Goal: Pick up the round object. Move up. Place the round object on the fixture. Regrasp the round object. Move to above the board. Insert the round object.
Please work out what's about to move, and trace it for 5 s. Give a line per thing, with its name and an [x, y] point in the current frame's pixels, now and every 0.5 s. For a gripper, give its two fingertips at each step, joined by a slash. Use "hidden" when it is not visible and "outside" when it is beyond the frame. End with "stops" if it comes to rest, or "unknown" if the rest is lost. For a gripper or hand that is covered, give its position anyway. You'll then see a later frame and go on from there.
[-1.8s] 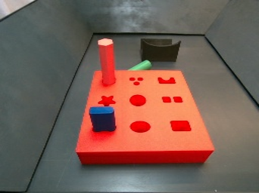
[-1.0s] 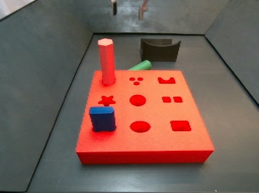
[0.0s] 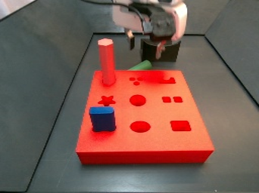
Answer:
green cylinder: [137, 68] [136, 68] [134, 69] [131, 69] [131, 61] [132, 48] [133, 35] [135, 19] [145, 12] [156, 11] [161, 5]
gripper: [157, 57]/[134, 51] [149, 72]/[129, 63] [141, 71]/[132, 67] [141, 71]/[132, 67] [141, 69]/[132, 65] [143, 56]/[133, 52] [144, 40]/[134, 36] [146, 18]/[134, 15] [155, 13]/[142, 11] [165, 12]/[151, 12] [168, 7]/[155, 8]

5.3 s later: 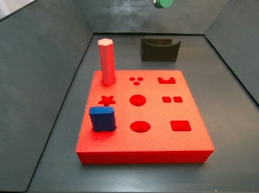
green cylinder: [163, 1] [162, 7] [161, 19] [160, 36] [160, 42] stops
gripper: [168, 4]/[156, 5] [168, 3]/[156, 2] [165, 24]/[154, 24] [164, 42]/[154, 42] [169, 46]/[150, 46] [174, 34]/[151, 34] [177, 17]/[152, 17] [184, 2]/outside [186, 2]/outside [184, 2]/outside outside

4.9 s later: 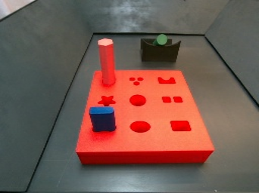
green cylinder: [160, 42] [160, 42] [160, 42] [160, 42] [160, 42] [160, 42] [160, 41] [160, 38] [164, 22] [169, 4] hidden
gripper: [183, 0]/outside outside outside [178, 3]/[150, 1] [172, 23]/[147, 22] [170, 39]/[147, 39] [170, 43]/[148, 43] [165, 41]/[155, 41] [170, 22]/[159, 22] [177, 0]/[165, 0] outside

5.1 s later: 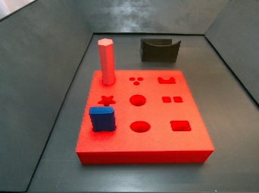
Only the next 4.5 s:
green cylinder: hidden hidden hidden [129, 5] [130, 17] [131, 30] [137, 52] [142, 76] [140, 79] [139, 89]
gripper: outside outside outside outside outside [143, 27]/[120, 25] [152, 52]/[132, 49] [155, 74]/[135, 71] [152, 77]/[133, 74] [150, 89]/[133, 85]

